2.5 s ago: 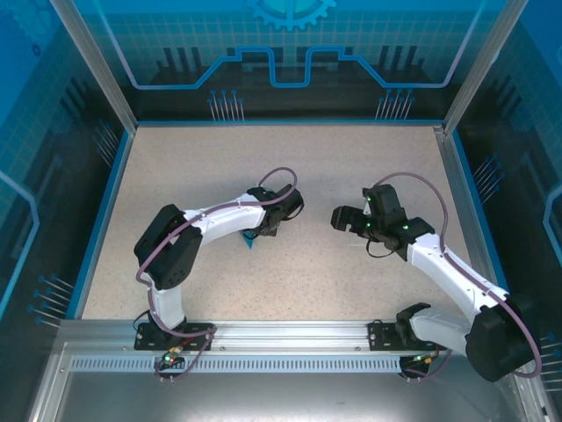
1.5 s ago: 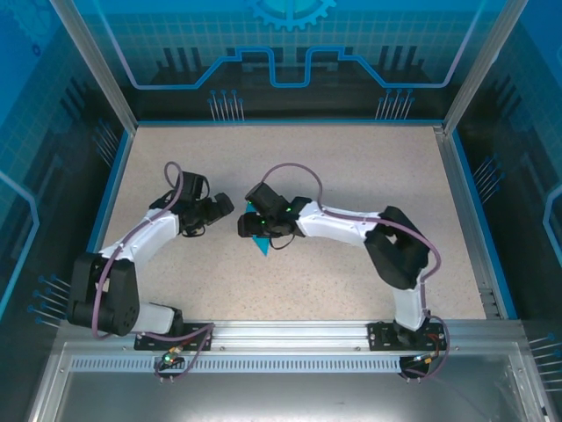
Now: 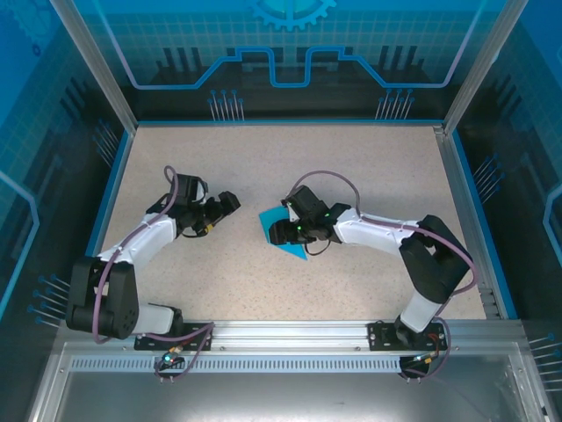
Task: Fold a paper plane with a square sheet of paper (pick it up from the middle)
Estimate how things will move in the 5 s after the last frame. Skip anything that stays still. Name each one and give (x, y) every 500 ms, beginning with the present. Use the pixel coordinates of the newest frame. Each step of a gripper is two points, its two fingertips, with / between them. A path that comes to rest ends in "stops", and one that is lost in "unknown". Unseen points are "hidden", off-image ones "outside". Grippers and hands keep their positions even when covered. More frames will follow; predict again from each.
robot's left gripper: (215, 222)/(236, 206) (233, 227)/(252, 212) (252, 235)/(268, 221) (263, 245)/(278, 232) (268, 246)/(279, 236) (270, 245)/(280, 235) (272, 241)/(282, 233) (275, 236)/(281, 232) (278, 232)/(279, 232) stops
robot's right gripper: (273, 237)/(288, 236) (280, 236)/(294, 238) (284, 235)/(296, 239) (286, 234)/(297, 239) (289, 235)/(297, 239) (289, 235)/(297, 239) (291, 235)/(297, 239) (291, 236)/(297, 239) (296, 238)/(307, 238) (294, 248)/(307, 239) (290, 249)/(298, 241)

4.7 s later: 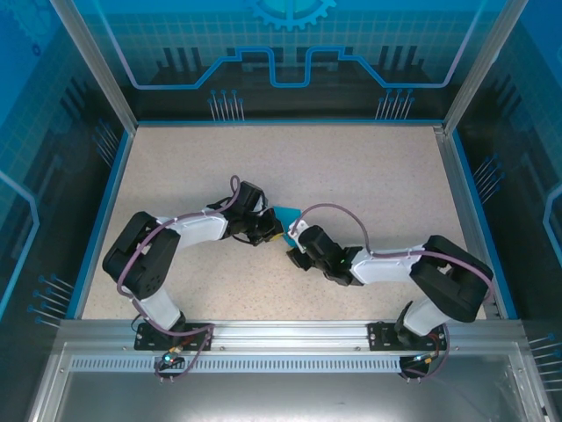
robot's left gripper: (282, 233)/(282, 233) (281, 233)/(282, 232) (278, 229)/(283, 226) (281, 229)/(281, 229) (280, 230)/(282, 229) (262, 223)/(272, 214) (260, 231)/(270, 222) (269, 231)/(277, 224) (275, 230)/(281, 225) (280, 233)/(284, 230) (285, 231)/(289, 228)
robot's right gripper: (292, 248)/(303, 239) (291, 245)/(295, 241) (293, 246)/(296, 243) (290, 246)/(295, 241) (288, 238)/(291, 236) (293, 235)/(293, 235) stops

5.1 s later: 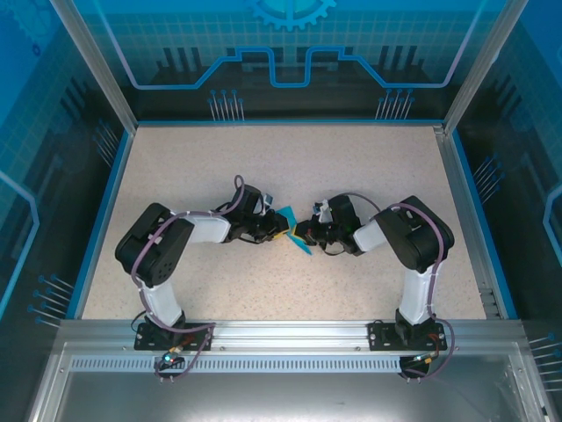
robot's right gripper: (292, 234)/(292, 234) (292, 234)/(292, 234) (292, 234)/(292, 234) (291, 233)/(292, 234) (295, 239)/(297, 241) (297, 241)/(298, 242) (298, 242)/(298, 242) (298, 242)/(298, 242) (299, 243)/(301, 245) (301, 246)/(302, 246) (307, 250)/(307, 251)

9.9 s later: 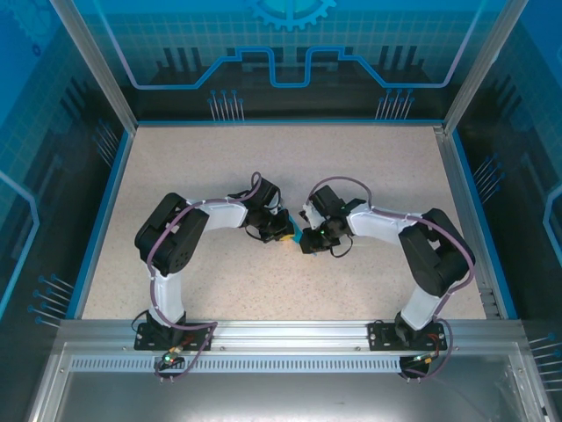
robot's right gripper: (303, 250)/(306, 249) (307, 252)/(310, 251) (308, 252)/(312, 251) (311, 251)/(315, 250) (310, 249)/(314, 248) (294, 241)/(297, 240) (302, 244)/(304, 244) (316, 247)/(317, 247) (302, 242)/(304, 242) (305, 248)/(306, 248) (311, 249)/(311, 249)

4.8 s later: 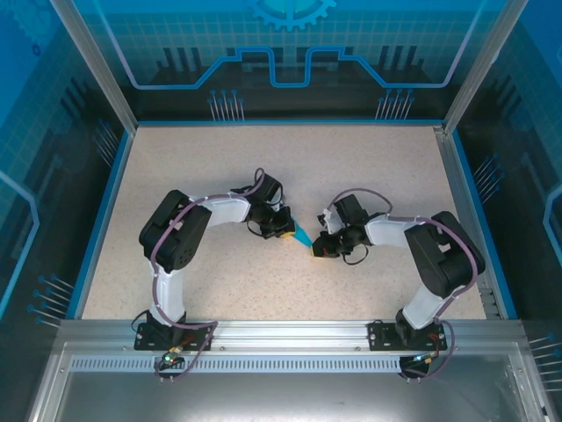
robot's left gripper: (292, 233)/(292, 233) (292, 233)/(292, 233) (292, 233)/(292, 233) (292, 233)/(292, 233) (292, 233)/(292, 233) (290, 228)/(293, 227) (287, 223)/(291, 222) (280, 222)/(283, 221) (268, 215)/(271, 214) (277, 210)/(281, 209) (297, 233)/(298, 233)
robot's right gripper: (313, 254)/(313, 254) (299, 233)/(300, 233) (305, 245)/(306, 245) (313, 248)/(313, 248) (305, 242)/(305, 242) stops

